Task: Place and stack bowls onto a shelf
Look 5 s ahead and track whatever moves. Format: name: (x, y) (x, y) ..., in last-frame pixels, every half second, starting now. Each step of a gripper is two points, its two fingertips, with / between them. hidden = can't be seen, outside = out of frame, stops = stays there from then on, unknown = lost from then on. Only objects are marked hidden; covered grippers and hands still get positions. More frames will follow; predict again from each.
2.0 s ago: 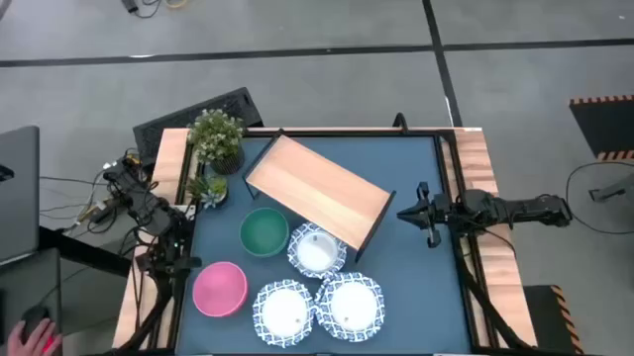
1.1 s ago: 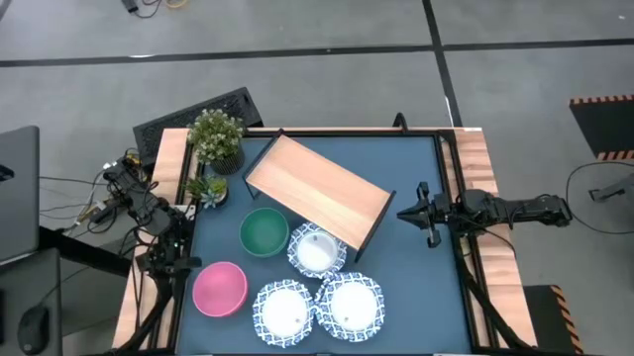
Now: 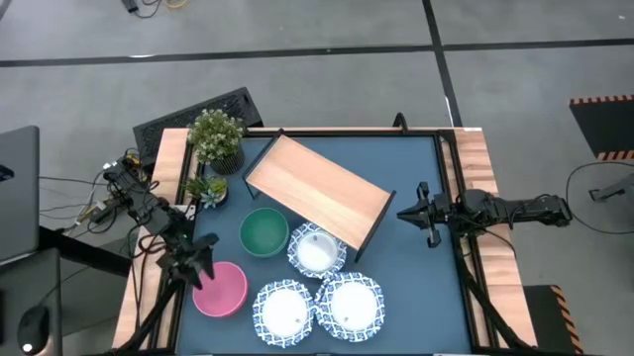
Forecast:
robot's left gripper: (213, 281)/(202, 290) (234, 243)/(228, 260) (236, 240)/(228, 255) (238, 236)/(232, 245) (239, 223)/(236, 231) (229, 207)/(220, 211) (220, 193)/(212, 198) (230, 203)/(230, 212) (246, 233)/(249, 244) (259, 243)/(259, 259) (264, 244)/(264, 257)
robot's right gripper: (400, 216)/(399, 212) (399, 211)/(399, 208) (400, 208)/(399, 207) (400, 208)/(399, 207) (400, 208)/(399, 208) (419, 179)/(417, 178) (430, 159)/(429, 156) (408, 166)/(410, 158) (406, 170)/(408, 162) (405, 175)/(407, 167) (405, 176)/(407, 168)

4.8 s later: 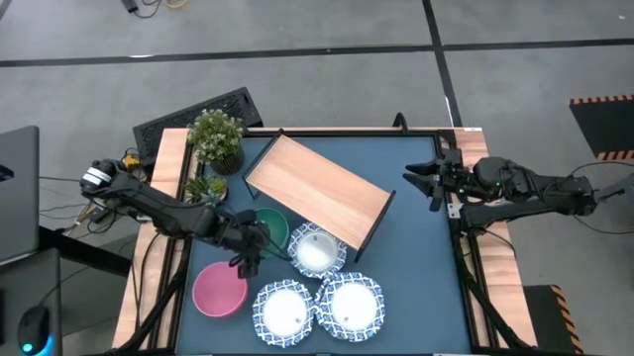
green bowl: (263, 232) (263, 232) (263, 231) (262, 232) (262, 231) (267, 223) (277, 182) (287, 152) stops
robot's left gripper: (265, 242)/(265, 258) (264, 248)/(264, 259) (263, 256)/(263, 257) (263, 256)/(263, 256) (263, 255)/(263, 255) (267, 246)/(267, 246) (279, 212)/(279, 212) (290, 175)/(290, 175) (284, 175)/(284, 175) (283, 174)/(283, 174) (284, 184)/(284, 184)

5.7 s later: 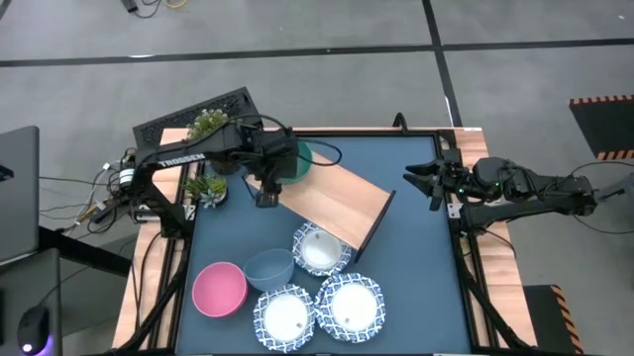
blue bowl: (268, 268) (268, 268) (268, 268) (268, 267) (268, 267) (268, 262) (275, 218) (280, 196) (284, 174) (288, 157) (289, 156)
robot's left gripper: (282, 178)/(281, 190) (272, 222)/(268, 235) (273, 267)/(269, 280) (263, 272)/(261, 284) (263, 276)/(262, 282) (262, 277)/(262, 278) (263, 237)/(263, 237) (269, 159)/(269, 159) (276, 174)/(276, 174) (277, 173)/(276, 175) (281, 160)/(281, 168)

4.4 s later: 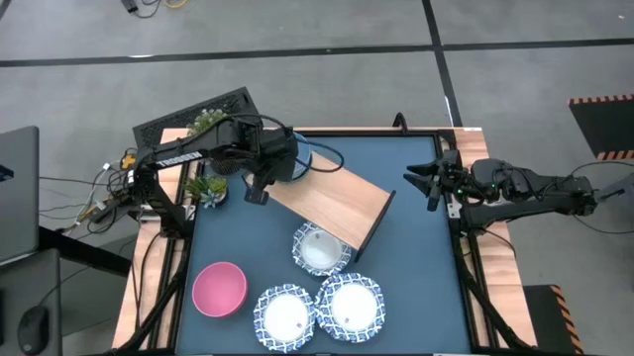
robot's left gripper: (277, 176)/(277, 176) (281, 162)/(279, 170) (289, 153)/(289, 153) (286, 160)/(286, 160) (283, 166)/(283, 166) (287, 189)/(287, 189) (242, 286)/(239, 295) (230, 309)/(230, 324) (231, 304)/(233, 318) (227, 315)/(228, 318) (226, 313)/(226, 313)

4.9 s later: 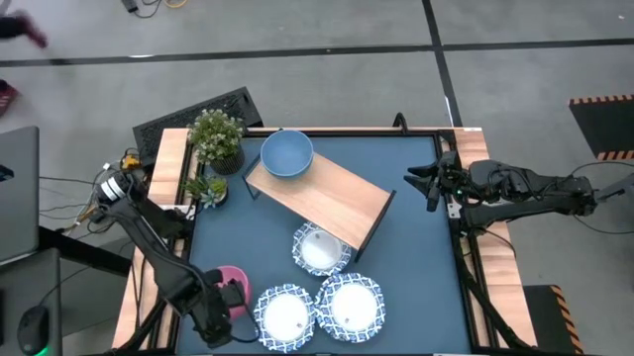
pink bowl: (224, 292) (222, 268) (240, 192) (264, 138) (276, 137) (284, 145) stops
robot's left gripper: (228, 317)/(228, 317) (229, 293)/(229, 293) (248, 224)/(248, 224) (267, 160)/(267, 160) (280, 168)/(280, 168) (282, 170)/(282, 171) (280, 159)/(279, 168) (300, 135)/(302, 139) (304, 157)/(304, 157) (305, 162)/(305, 163) (244, 253)/(244, 260)

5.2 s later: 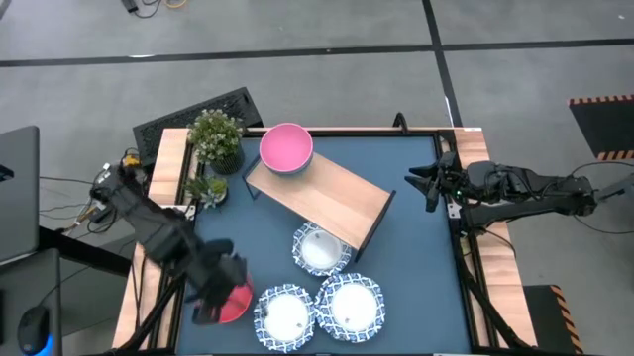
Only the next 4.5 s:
red bowl: (225, 295) (225, 295) (225, 295) (225, 295) (224, 288) (233, 258) (256, 190) (270, 130) (279, 131) (284, 139)
robot's left gripper: (233, 285)/(230, 300) (229, 304)/(230, 324) (234, 309)/(235, 328) (228, 312)/(230, 327) (231, 316)/(231, 316) (236, 290)/(236, 290) (263, 215)/(263, 215) (275, 161)/(275, 161) (277, 158)/(277, 158) (279, 164)/(279, 164)

